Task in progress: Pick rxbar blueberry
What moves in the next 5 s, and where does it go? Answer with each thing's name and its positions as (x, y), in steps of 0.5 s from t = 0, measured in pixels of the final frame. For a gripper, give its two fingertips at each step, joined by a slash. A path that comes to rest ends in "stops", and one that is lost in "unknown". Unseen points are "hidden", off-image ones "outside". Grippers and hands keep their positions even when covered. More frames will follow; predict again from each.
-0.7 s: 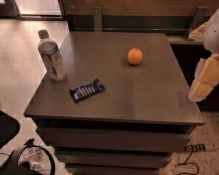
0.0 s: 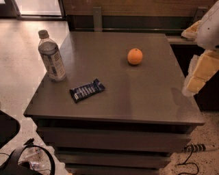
robot gripper: (185, 94)/(182, 34) (168, 94)/(165, 39) (148, 96)/(146, 45) (129, 97)/(128, 50) (115, 96)/(114, 53) (104, 97)/(102, 55) (97, 97)/(95, 57) (95, 99)/(92, 60) (96, 101)/(91, 61) (97, 102)/(91, 62) (96, 103)/(88, 63)

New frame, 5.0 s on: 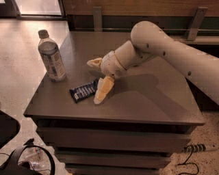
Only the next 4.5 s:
dark blue snack bar: (87, 91) (87, 91) (87, 91) (87, 91) (87, 91) (88, 92) (87, 92) (86, 89) (86, 83) (86, 78)
robot gripper: (96, 103)/(88, 63) (95, 104)/(84, 65) (95, 104)/(82, 69) (94, 104)/(81, 75) (92, 102)/(81, 80) (89, 99)/(83, 85) (87, 98)/(82, 86) (87, 95)/(81, 83) (87, 89)/(81, 76) (87, 85)/(80, 72)

